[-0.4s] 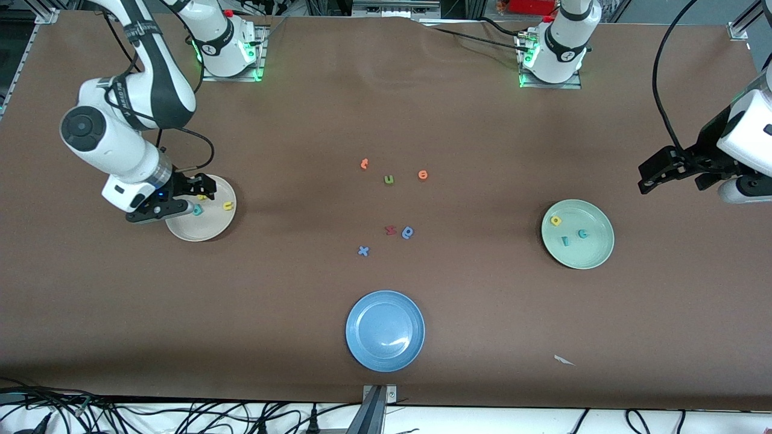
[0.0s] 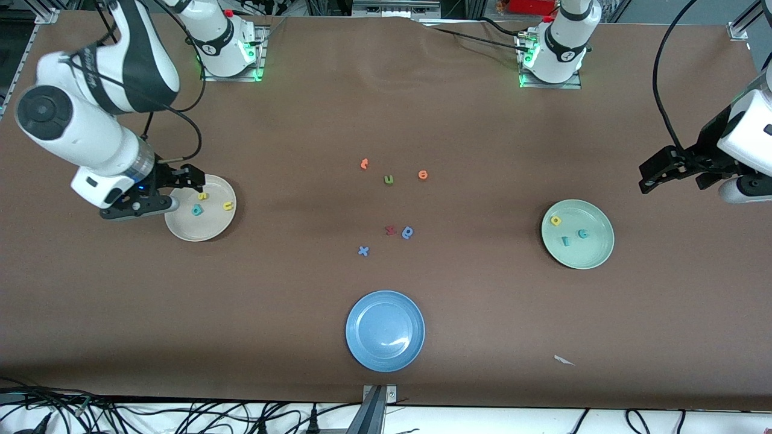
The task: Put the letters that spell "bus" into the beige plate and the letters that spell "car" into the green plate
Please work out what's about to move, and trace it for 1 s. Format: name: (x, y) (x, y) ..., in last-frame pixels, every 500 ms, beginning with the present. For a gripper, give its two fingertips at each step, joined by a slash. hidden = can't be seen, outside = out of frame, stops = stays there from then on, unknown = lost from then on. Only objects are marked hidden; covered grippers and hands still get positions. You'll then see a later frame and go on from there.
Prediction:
robot's right gripper: (159, 196)/(198, 189) (124, 179)/(169, 173) (111, 173)/(157, 168)

